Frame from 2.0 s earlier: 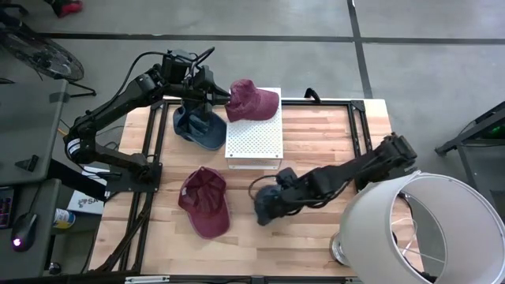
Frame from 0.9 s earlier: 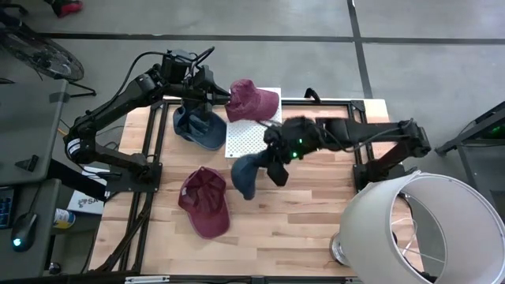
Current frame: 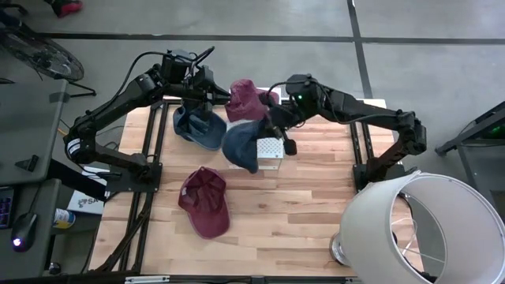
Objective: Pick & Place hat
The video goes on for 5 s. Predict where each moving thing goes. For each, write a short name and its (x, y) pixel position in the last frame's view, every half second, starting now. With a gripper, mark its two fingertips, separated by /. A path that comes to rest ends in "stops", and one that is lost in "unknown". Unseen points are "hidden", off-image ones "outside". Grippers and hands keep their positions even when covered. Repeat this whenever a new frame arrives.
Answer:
blue baseball cap: (245, 144) (241, 140) (240, 132) (238, 129) (239, 129) (239, 131) (242, 131) (246, 131) stops
robot's right gripper: (250, 138)/(250, 136) (244, 128)/(243, 126) (241, 121)/(241, 119) (240, 118)/(239, 116) (244, 117)/(243, 116) (250, 122)/(249, 121) (259, 126)/(258, 125) (268, 127)/(268, 125) stops

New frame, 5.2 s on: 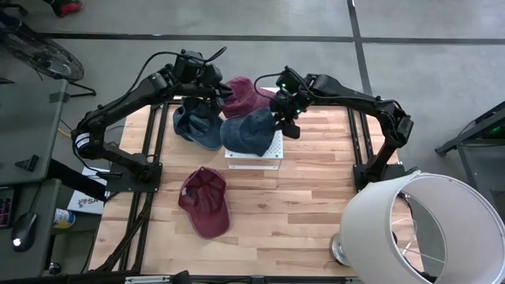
robot's left gripper: (231, 90)/(233, 93) (232, 91)/(233, 94) (229, 88)/(230, 91) (209, 97)/(210, 100) (193, 103)/(194, 106) (187, 114)/(189, 117) (179, 145)/(180, 147) (181, 167)/(183, 169) (181, 165)/(183, 167) (187, 168)/(189, 170) (192, 169)/(194, 172)
robot's right gripper: (273, 130)/(272, 123) (279, 132)/(279, 123) (287, 131)/(290, 123) (287, 142)/(292, 135) (283, 158)/(290, 152) (277, 175)/(284, 168) (271, 188)/(277, 179) (271, 197)/(276, 187) stops

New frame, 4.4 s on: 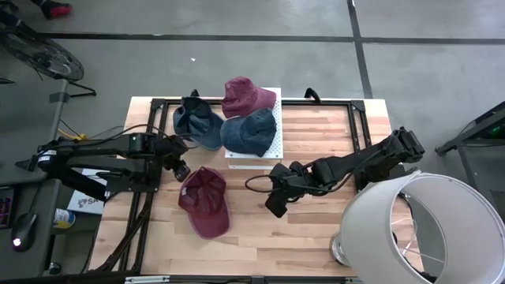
maroon baseball cap: (204, 202) (204, 202) (204, 202) (204, 202) (203, 200) (201, 199) (199, 202) (198, 209) (196, 204) (202, 215) (205, 204)
robot's left gripper: (186, 167)/(188, 169) (191, 170)/(193, 172) (191, 170)/(195, 176) (193, 173)/(197, 179) (194, 176)/(194, 176) (192, 173)/(192, 173) (183, 179)/(183, 179) (185, 191)/(185, 191) (198, 195)/(198, 195) (205, 198)/(205, 198) (212, 197)/(212, 197)
robot's right gripper: (269, 196)/(276, 187) (268, 196)/(274, 187) (268, 196)/(274, 187) (268, 196)/(274, 187) (268, 196)/(274, 186) (268, 196)/(274, 186) (263, 198)/(268, 188) (243, 201)/(244, 188) (232, 191)/(231, 177) (229, 197)/(226, 182) (232, 205)/(230, 190)

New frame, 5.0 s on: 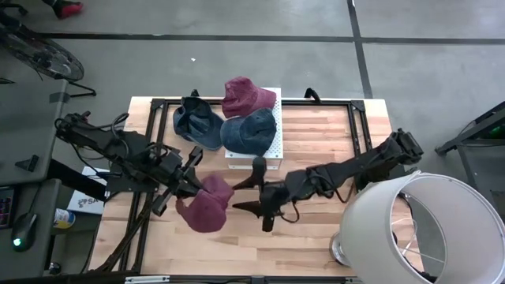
maroon baseball cap: (205, 204) (209, 201) (212, 198) (215, 197) (216, 198) (218, 200) (220, 200) (222, 198) (227, 198) (232, 190) (230, 165)
robot's left gripper: (212, 197)/(212, 197) (214, 191)/(214, 191) (216, 186)/(216, 186) (219, 187)/(219, 187) (220, 187)/(220, 187) (221, 187)/(221, 187) (221, 186)/(221, 187) (226, 168)/(223, 181) (217, 159)/(214, 176) (201, 145)/(199, 161) (187, 117)/(191, 132)
robot's right gripper: (232, 205)/(230, 190) (237, 198)/(237, 186) (235, 202)/(235, 190) (231, 193)/(233, 181) (233, 190)/(233, 186) (237, 191)/(238, 190) (239, 193)/(239, 191) (240, 191)/(240, 189) (241, 192)/(241, 190) (243, 178)/(243, 176) (247, 139)/(247, 137)

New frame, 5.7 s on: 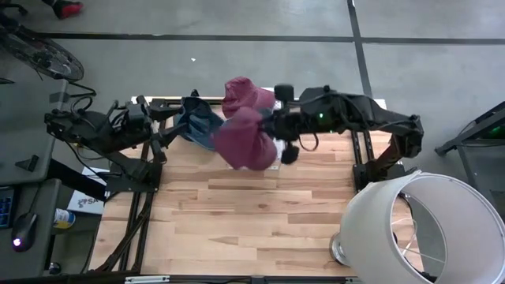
maroon baseball cap: (245, 140) (252, 188) (249, 206) (246, 193) (244, 199) (238, 199) (236, 202) (234, 204) (239, 198) (250, 182) (243, 147)
robot's left gripper: (182, 109)/(188, 123) (205, 129)/(211, 140) (232, 168)/(238, 177) (238, 179)/(243, 189) (243, 185)/(248, 197) (242, 185)/(247, 197) (244, 189)/(248, 201) (245, 197)/(246, 198) (245, 200)/(245, 200) (251, 176)/(251, 176) (240, 133)/(240, 133)
robot's right gripper: (255, 128)/(255, 126) (265, 173)/(264, 171) (261, 197)/(260, 195) (255, 191)/(255, 189) (252, 192)/(251, 190) (247, 194)/(247, 192) (245, 194)/(244, 192) (245, 194)/(244, 193) (251, 196)/(249, 185) (264, 166)/(265, 152) (268, 139)/(273, 125)

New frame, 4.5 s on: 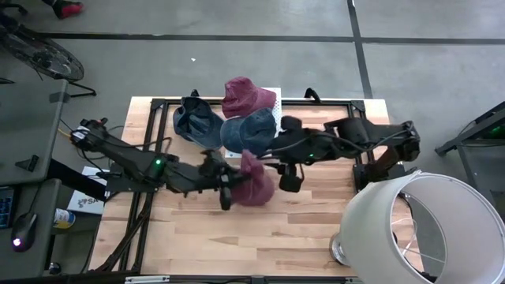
maroon baseball cap: (251, 181) (242, 144) (245, 102) (247, 83) (248, 74) (250, 75) (252, 77) (253, 78) (252, 80) (251, 82) (252, 85)
robot's left gripper: (251, 173)/(251, 173) (239, 130)/(239, 130) (240, 80)/(240, 80) (238, 51)/(238, 52) (246, 46)/(246, 46) (253, 50)/(253, 50) (255, 52)/(255, 52) (256, 54)/(256, 54) (258, 57)/(258, 57) (259, 61)/(259, 61) (259, 65)/(259, 65)
robot's right gripper: (265, 165)/(266, 151) (268, 137)/(273, 123) (267, 122)/(273, 110) (269, 106)/(277, 96) (271, 103)/(279, 92) (272, 100)/(281, 90) (272, 100)/(281, 90) (272, 100)/(281, 90) (272, 100)/(281, 90) (266, 103)/(274, 93) (268, 92)/(277, 84)

